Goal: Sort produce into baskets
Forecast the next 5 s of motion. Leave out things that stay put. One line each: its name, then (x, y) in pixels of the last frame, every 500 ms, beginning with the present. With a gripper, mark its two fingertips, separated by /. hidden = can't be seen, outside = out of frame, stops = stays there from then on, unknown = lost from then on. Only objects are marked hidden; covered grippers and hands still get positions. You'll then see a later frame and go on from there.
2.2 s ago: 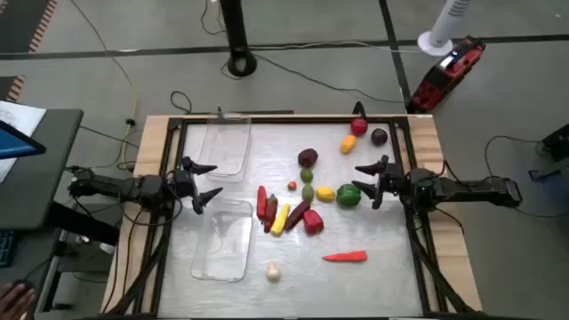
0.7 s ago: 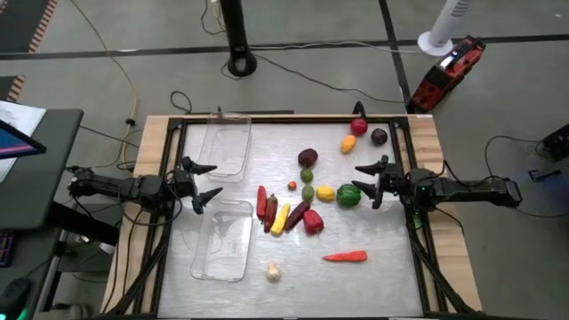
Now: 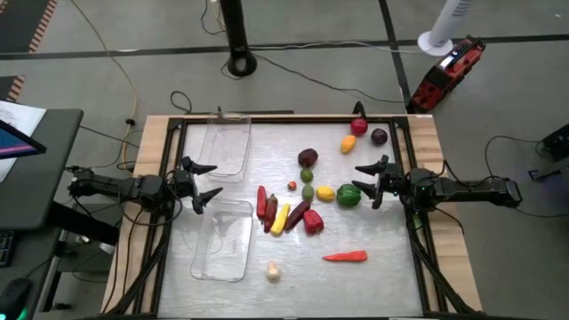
green bell pepper: (349, 196) (349, 196) (349, 196) (349, 196) (349, 196) (349, 196) (348, 196) (347, 197) (342, 197) (337, 196) (303, 199)
robot's left gripper: (217, 168)/(223, 188) (217, 169)/(222, 187) (216, 167)/(221, 184) (213, 162)/(219, 177) (215, 167)/(216, 186) (220, 169)/(222, 190) (230, 169)/(234, 190) (236, 172)/(240, 193) (235, 177)/(239, 198) (235, 177)/(239, 199) (232, 171)/(237, 193)
robot's right gripper: (352, 182)/(355, 168) (352, 182)/(355, 168) (352, 182)/(355, 167) (353, 176)/(355, 168) (348, 184)/(353, 172) (342, 197)/(345, 177) (344, 205)/(348, 185) (344, 200)/(348, 180) (344, 206)/(347, 188) (332, 199)/(337, 182) (289, 209)/(290, 189)

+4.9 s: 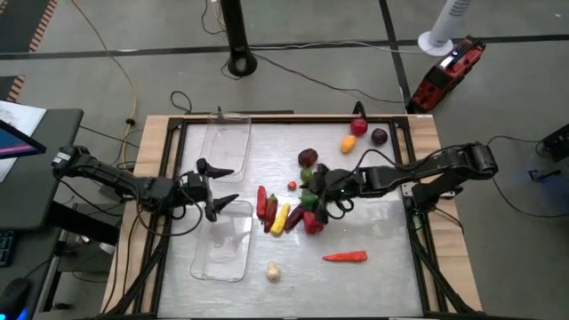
green bell pepper: (310, 199) (268, 183) (233, 155) (224, 151) (229, 145) (235, 139) stops
robot's left gripper: (234, 172)/(239, 194) (229, 170)/(234, 192) (232, 206)/(227, 229) (231, 203)/(228, 226) (230, 194)/(230, 216) (230, 185)/(233, 207) (230, 185)/(233, 206) (228, 178)/(233, 199) (227, 175)/(233, 196) (226, 174)/(233, 195) (222, 175)/(226, 197)
robot's right gripper: (297, 206)/(299, 187) (251, 185)/(253, 164) (220, 153)/(222, 134) (232, 151)/(233, 130) (278, 191)/(278, 167) (311, 229)/(309, 207) (337, 256)/(333, 236) (345, 264)/(340, 245) (350, 257)/(346, 241) (330, 237)/(328, 231) (297, 205)/(295, 198)

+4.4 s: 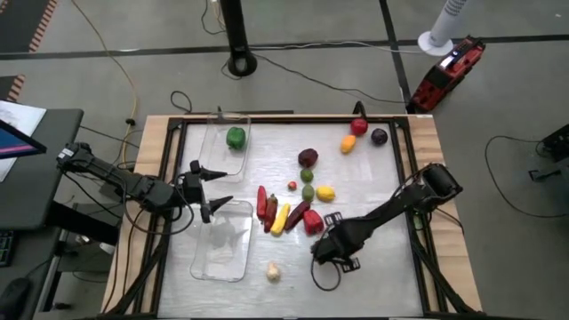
orange carrot: hidden hidden (252, 166) (235, 144) (218, 154) stops
red bell pepper: (313, 222) (313, 219) (312, 217) (312, 216) (312, 216) (312, 216) (312, 216) (312, 216) (312, 216) (309, 210) (287, 191)
robot's right gripper: (338, 244)/(335, 237) (306, 212)/(304, 205) (257, 175)/(256, 168) (229, 145)/(230, 137) (228, 146)/(228, 128) (285, 206)/(282, 188) (306, 230)/(302, 209) (311, 227)/(306, 205) (314, 220)/(312, 204) (312, 214)/(310, 206) (293, 196)/(292, 189)

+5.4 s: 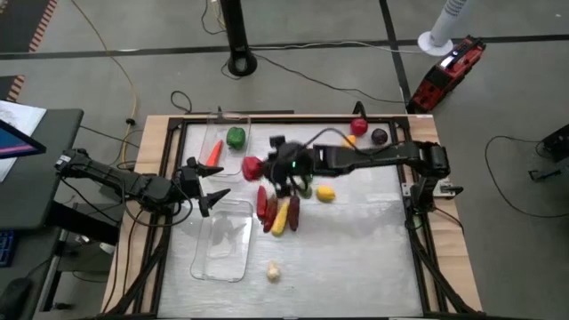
red bell pepper: (252, 168) (236, 158) (235, 160) (233, 162) stops
oval green lime: (305, 190) (305, 190) hidden hidden hidden hidden hidden hidden hidden hidden (232, 246)
robot's right gripper: (259, 170)/(258, 162) (237, 157)/(237, 147) (259, 176)/(257, 159) (296, 213)/(291, 197) (306, 203)/(301, 183) (307, 200)/(304, 183) (307, 198)/(304, 182) (308, 195)/(306, 184) (264, 222)/(260, 208) (242, 224)/(237, 208) (266, 211)/(262, 194)

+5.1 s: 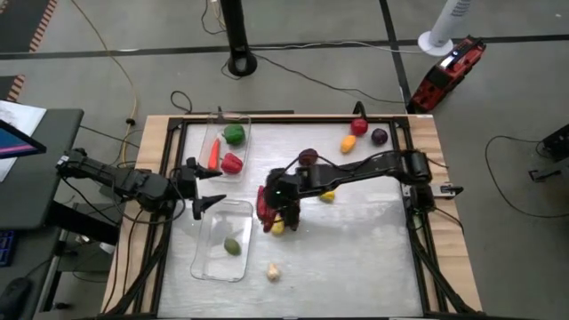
yellow lemon: (325, 193) (325, 193) (325, 193) (325, 193) (325, 193) hidden hidden hidden hidden (323, 193) (295, 203)
robot's right gripper: (273, 209)/(269, 193) (298, 185)/(299, 170) (301, 183)/(303, 167) (303, 180)/(305, 168) (272, 203)/(273, 189) (238, 226)/(234, 210) (261, 223)/(256, 203) (297, 208)/(297, 190) (317, 197)/(322, 180) (317, 200)/(322, 185) (292, 209)/(295, 195)

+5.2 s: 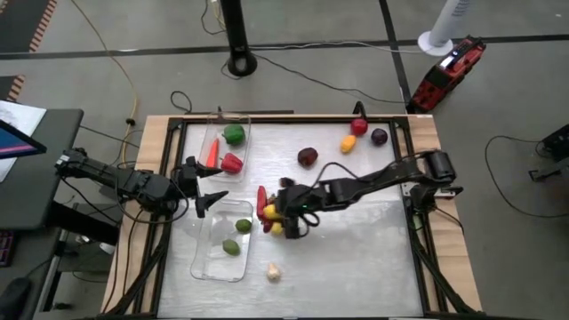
yellow lemon: (272, 212) (241, 222) (229, 230) (224, 229) (218, 228) (221, 224) stops
long yellow vegetable: (280, 220) (280, 220) (280, 220) (280, 220) (280, 220) (281, 220) (281, 218) (266, 196) (249, 160) (239, 164) (230, 169)
dark purple chili pepper: hidden (293, 213) (293, 213) hidden hidden hidden hidden (305, 210) stops
robot's right gripper: (268, 220)/(268, 204) (241, 229)/(236, 211) (260, 229)/(254, 208) (281, 235)/(274, 217) (283, 225)/(275, 209) (284, 223)/(278, 211) (284, 219)/(280, 212) (271, 199)/(267, 190) (252, 164)/(251, 154) (226, 159)/(225, 148) (225, 163)/(224, 145)

